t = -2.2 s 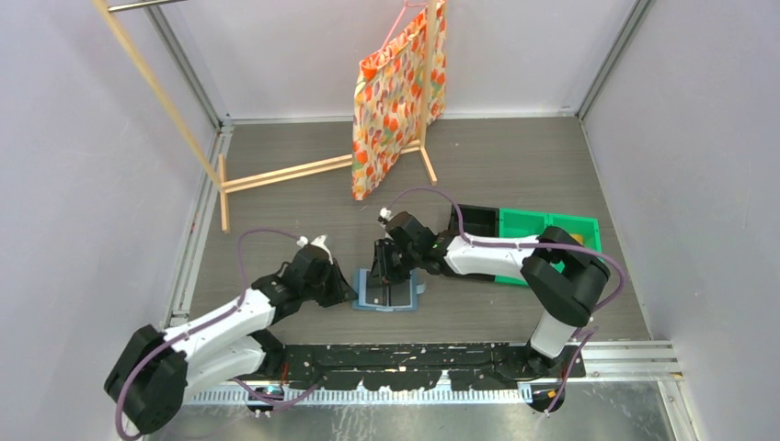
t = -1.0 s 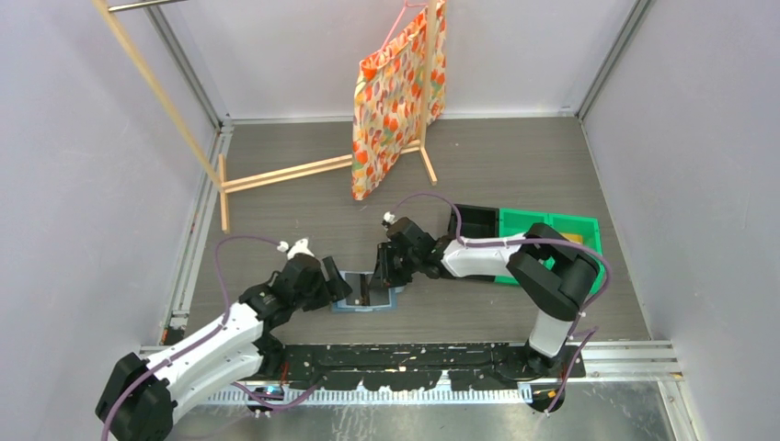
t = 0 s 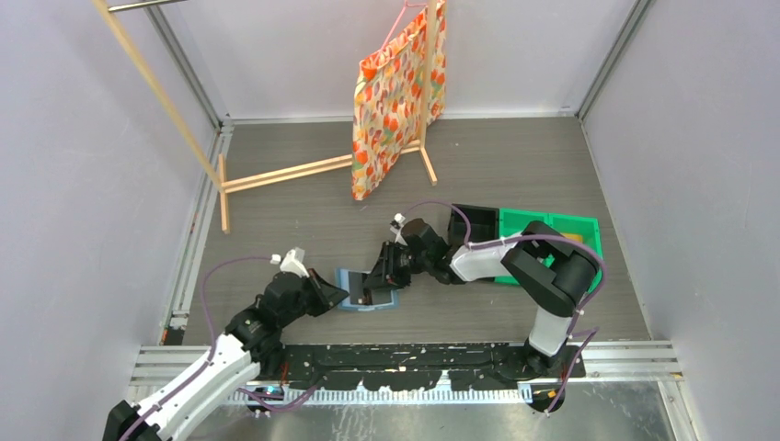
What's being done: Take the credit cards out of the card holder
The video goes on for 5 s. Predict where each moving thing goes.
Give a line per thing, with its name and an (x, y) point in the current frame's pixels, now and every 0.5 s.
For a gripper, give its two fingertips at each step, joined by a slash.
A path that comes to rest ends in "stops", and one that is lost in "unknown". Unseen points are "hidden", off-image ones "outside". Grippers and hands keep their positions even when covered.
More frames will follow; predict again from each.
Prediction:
blue card holder: (367, 290) (358, 269) (365, 281) (372, 292) (368, 283) (372, 280) (376, 279) (377, 276) (376, 273) stops
first black credit card: (360, 287) (347, 268) (355, 279) (363, 291) (362, 281) (366, 277) (367, 275) (368, 272) (367, 269) stops
second black credit card: (381, 289) (363, 268) (374, 280) (385, 292) (380, 285) (385, 282) (390, 281) (391, 278) (390, 273) (388, 268) (388, 265)
robot's left gripper: (344, 293)/(345, 293) (339, 275)/(340, 275) (339, 288)/(339, 288) (348, 296)/(348, 296) (350, 284)/(350, 284) (353, 281)/(353, 280) (356, 280)/(357, 279) (356, 277)/(356, 276) (356, 273)/(356, 273) stops
robot's right gripper: (364, 285)/(370, 288) (360, 284)/(367, 288) (367, 286)/(374, 291) (365, 268)/(375, 273) (370, 280)/(380, 287) (367, 272)/(373, 282) (368, 272)/(375, 281) (369, 269)/(376, 278) (366, 267)/(369, 277) (373, 266)/(374, 271) (375, 264)/(375, 265)

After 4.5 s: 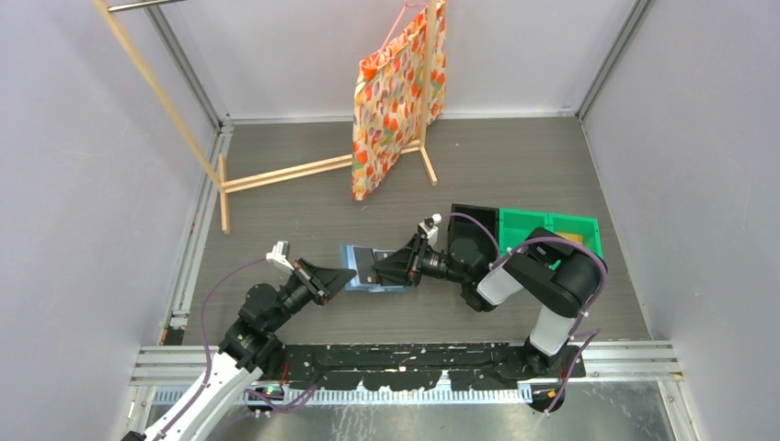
blue card holder: (374, 269) (374, 267) (373, 268) (373, 268) (373, 268) (377, 277) (386, 287) (391, 284) (389, 285) stops
first black credit card: (366, 266) (365, 265) (369, 264) (378, 264) (387, 264) (414, 247) (461, 228) (489, 235) hidden hidden hidden
second black credit card: (388, 268) (388, 265) (390, 266) (389, 266) (387, 266) (389, 276) (396, 288) (402, 287) (400, 288) stops
robot's left gripper: (354, 271)/(354, 270) (354, 270)/(354, 270) (352, 272)/(352, 271) (351, 272)/(351, 271) (350, 272)/(350, 272) (353, 280)/(353, 280) (365, 286)/(365, 285) (370, 281)/(370, 280) (369, 279)/(369, 278) (366, 281)/(366, 281) (364, 284)/(364, 284)
robot's right gripper: (373, 266)/(374, 270) (375, 265)/(375, 265) (381, 265)/(381, 265) (386, 264)/(386, 264) (400, 265)/(400, 265) (411, 251)/(411, 251) (479, 235)/(479, 235) (497, 236)/(497, 236) (515, 225)/(515, 225) (532, 213)/(532, 213) (527, 222)/(527, 222)

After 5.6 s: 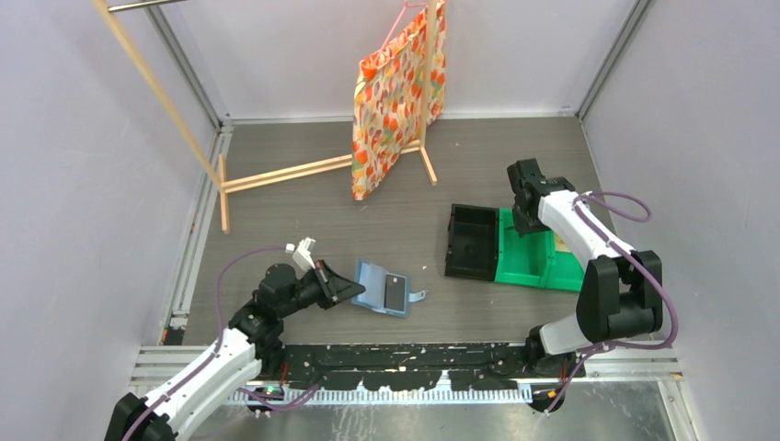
blue card holder: (383, 289) (382, 290) (379, 294) (379, 295) (378, 295) (376, 296) (368, 292) (363, 295) (363, 295) (363, 294) (368, 287)
second black credit card: (395, 292) (394, 294) (392, 297) (392, 298) (392, 299) (389, 300) (377, 292) stops
robot's left gripper: (362, 286)/(363, 286) (361, 288)/(361, 288) (360, 291)/(360, 291) (360, 293)/(360, 293) (360, 293)/(360, 293) (356, 295)/(356, 295) (331, 293)/(339, 287) (328, 297)/(335, 292) (328, 298)/(335, 293) (329, 303)/(337, 297) (341, 282)/(343, 279)
robot's right gripper: (523, 227)/(523, 227) (523, 225)/(523, 225) (521, 223)/(521, 225) (519, 214)/(520, 220) (517, 206)/(519, 212) (481, 195)/(491, 207) (390, 291)/(401, 290) (370, 294)/(374, 294) (362, 296)/(366, 295) stops

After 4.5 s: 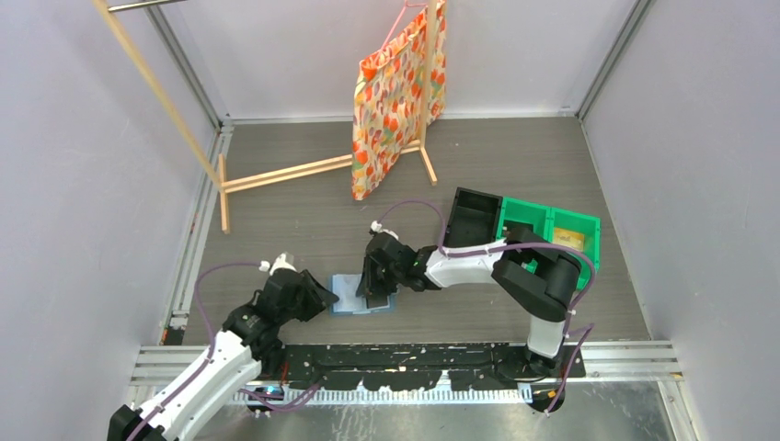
blue card holder: (363, 294) (368, 287) (367, 287) (366, 283) (363, 277) (356, 280) (352, 284) (351, 285) (353, 285) (361, 284) (374, 279)
second black credit card: (377, 292) (379, 290) (376, 292) (374, 288) (372, 281) (368, 281) (366, 283) (366, 284) (369, 284) (375, 283) (387, 276)
robot's left gripper: (329, 303)/(337, 297) (340, 282)/(343, 279) (341, 285)/(349, 277) (344, 285)/(345, 284) (341, 274)/(342, 273) (338, 276)/(339, 275) (335, 280)/(341, 275) (317, 291)/(325, 282) (315, 298)/(323, 292) (326, 296)/(333, 291) (346, 291)/(353, 286)
robot's right gripper: (358, 294)/(362, 294) (361, 289)/(365, 290) (357, 293)/(361, 293) (358, 297)/(362, 297) (363, 291)/(374, 290) (367, 279)/(381, 280) (362, 277)/(375, 279) (350, 275)/(366, 273) (357, 280)/(364, 279) (365, 280)/(371, 280) (370, 281)/(378, 280)

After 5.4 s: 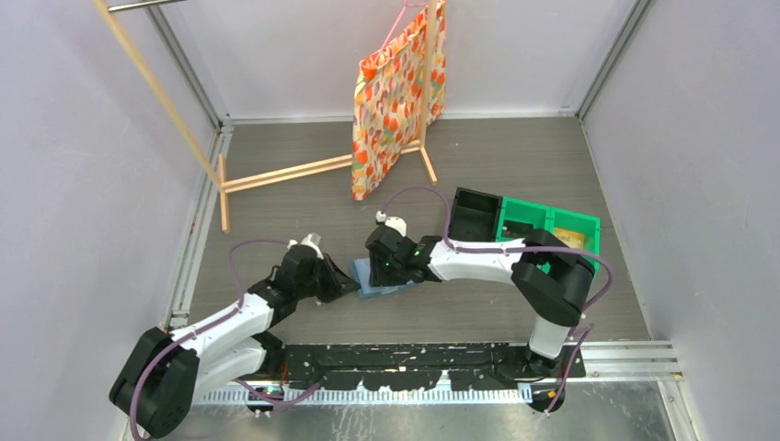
robot's right gripper: (372, 282)/(383, 281) (376, 281)/(393, 279) (367, 278)/(386, 274) (369, 280)/(387, 276) (376, 276)/(395, 273) (381, 272)/(393, 270) (386, 265)/(390, 265) (381, 268)/(384, 268) (369, 271)/(381, 270) (368, 273)/(387, 270) (374, 277)/(377, 277)

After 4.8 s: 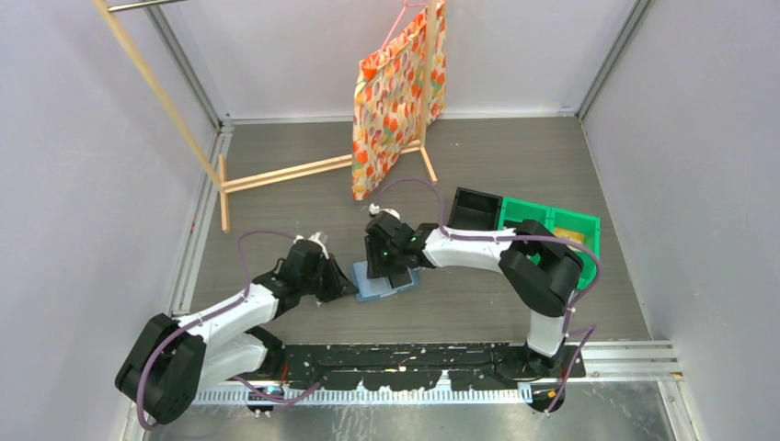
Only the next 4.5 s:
blue card holder: (385, 279) (382, 279) (382, 280) (384, 280) (385, 280) (383, 279) (381, 284) (378, 290) stops
second black credit card: (399, 273) (397, 275) (397, 279) (400, 277) (399, 277) (396, 278) (393, 283) (391, 287) stops
robot's right gripper: (369, 276)/(381, 274) (379, 278)/(379, 278) (388, 277)/(388, 277) (396, 276)/(396, 276) (400, 274)/(401, 274) (385, 265)/(393, 265) (365, 290)/(368, 290) (391, 285)/(393, 285) (358, 295)/(361, 294) (367, 295)/(370, 294)

